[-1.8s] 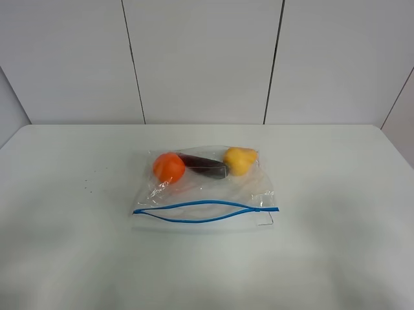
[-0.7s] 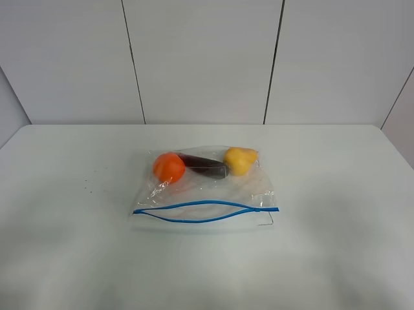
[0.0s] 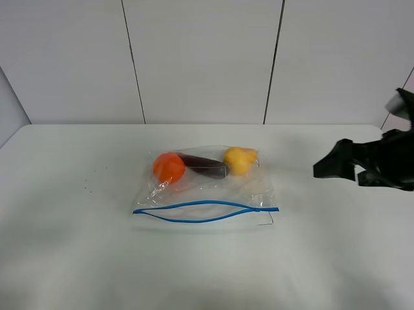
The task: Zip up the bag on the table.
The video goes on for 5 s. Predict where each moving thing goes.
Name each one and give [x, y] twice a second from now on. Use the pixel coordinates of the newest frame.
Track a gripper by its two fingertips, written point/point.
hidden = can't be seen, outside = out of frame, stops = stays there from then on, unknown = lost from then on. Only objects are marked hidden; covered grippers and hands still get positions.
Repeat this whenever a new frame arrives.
clear zip bag with blue zipper containing produce: [205, 184] [205, 184] [205, 184] [205, 184] [205, 184] [205, 184] [205, 183] [205, 180] [206, 178] [209, 169] [211, 165]
right gripper: [314, 172]/[358, 180] [291, 182]/[311, 200] [267, 183]/[277, 201] [249, 181]/[260, 198] [247, 185]/[257, 198] [250, 190]/[256, 198] [252, 193]/[254, 197] [253, 189]/[255, 193] [254, 185]/[256, 189] [257, 170]/[259, 175] [258, 164]/[260, 169]

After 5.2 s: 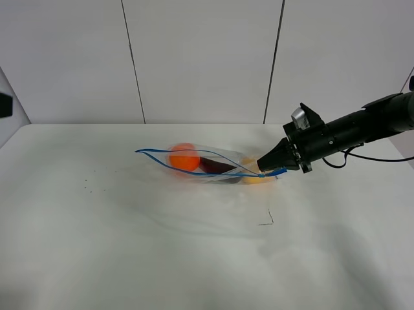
left gripper: outside outside [161, 114]/[179, 165] [231, 140]/[231, 191] [256, 150]/[254, 194] [260, 152]/[258, 195] [261, 152]/[259, 186] [258, 161]/[258, 176] [258, 166]/[258, 171] stops

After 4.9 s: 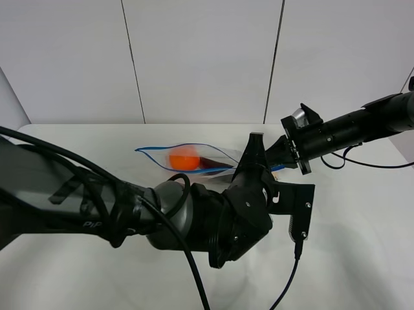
left gripper: [258, 167]/[258, 172] [246, 164]/[246, 169] [205, 166]/[205, 170] [173, 157]/[173, 161] [154, 151]/[154, 156] [142, 148]/[142, 153] [142, 147]/[142, 154] [134, 133]/[143, 175] [135, 127]/[145, 170] [137, 121]/[148, 166] [79, 98]/[94, 145]

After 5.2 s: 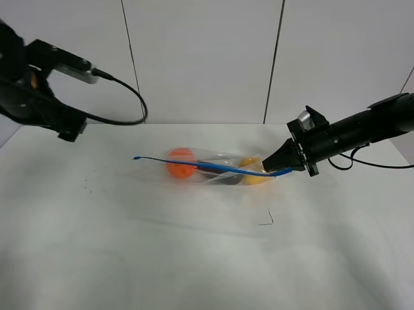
clear zip bag with blue zipper containing produce: [213, 168] [213, 168] [213, 168] [213, 168] [213, 168] [213, 168] [213, 168] [213, 168] [213, 170] [215, 172] [215, 187]
right gripper: [263, 165]/[265, 170] [263, 165]/[265, 170] [263, 165]/[265, 170] [263, 165]/[265, 170] [263, 165]/[265, 169] [263, 165]/[265, 169] [263, 165]/[265, 169] [261, 162]/[266, 170] [257, 155]/[269, 173] [259, 150]/[275, 171] [265, 165]/[289, 186]

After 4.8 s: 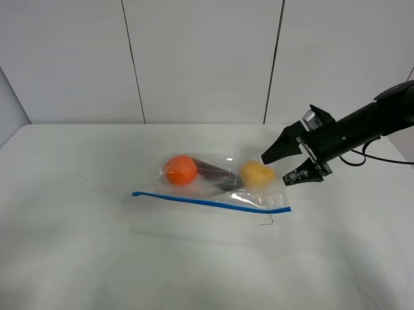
clear zip bag with blue zipper containing produce: [215, 183] [214, 191] stops
right gripper: [263, 160]/[284, 181] [268, 171]/[294, 191] [302, 180]/[338, 195] [318, 180]/[360, 189] [335, 181]/[382, 182] [348, 182]/[399, 177] outside outside outside outside outside

